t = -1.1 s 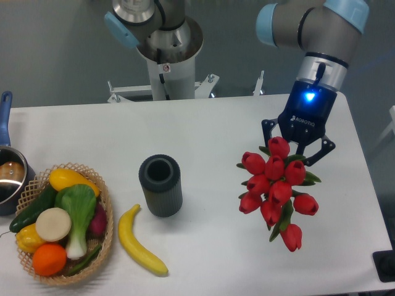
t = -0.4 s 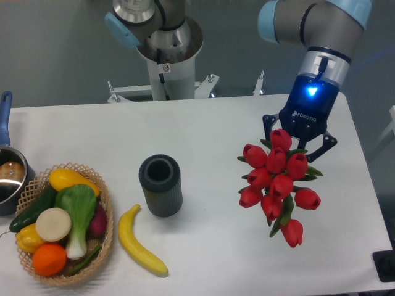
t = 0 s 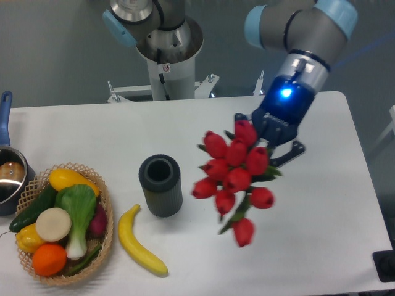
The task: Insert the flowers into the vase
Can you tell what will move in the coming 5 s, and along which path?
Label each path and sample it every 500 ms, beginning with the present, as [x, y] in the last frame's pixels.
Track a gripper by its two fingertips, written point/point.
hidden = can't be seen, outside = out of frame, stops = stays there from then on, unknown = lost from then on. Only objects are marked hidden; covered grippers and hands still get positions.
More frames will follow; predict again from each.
red tulip bouquet: [235, 175] [159, 171] [139, 131] [139, 115] [142, 111] [149, 123] [154, 134] [158, 145] [161, 157] [158, 161] [156, 164]
gripper: [250, 182]/[236, 175] [177, 189]/[166, 178] [153, 160]/[143, 149] [148, 140]/[138, 129] [151, 139]/[141, 128] [160, 152]/[150, 141] [158, 160]/[149, 148] [160, 166]/[150, 154] [166, 175]/[157, 164] stops

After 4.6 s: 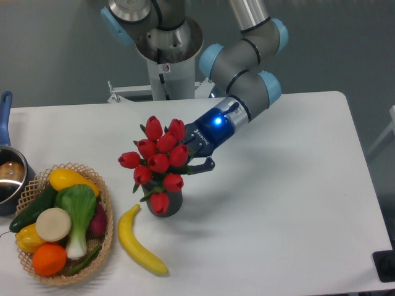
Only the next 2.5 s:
gripper: [166, 177]/[156, 164] [166, 177]/[153, 163] [170, 180]/[152, 159] [178, 181]/[152, 152] [192, 177]/[165, 151] [230, 149]/[198, 132]

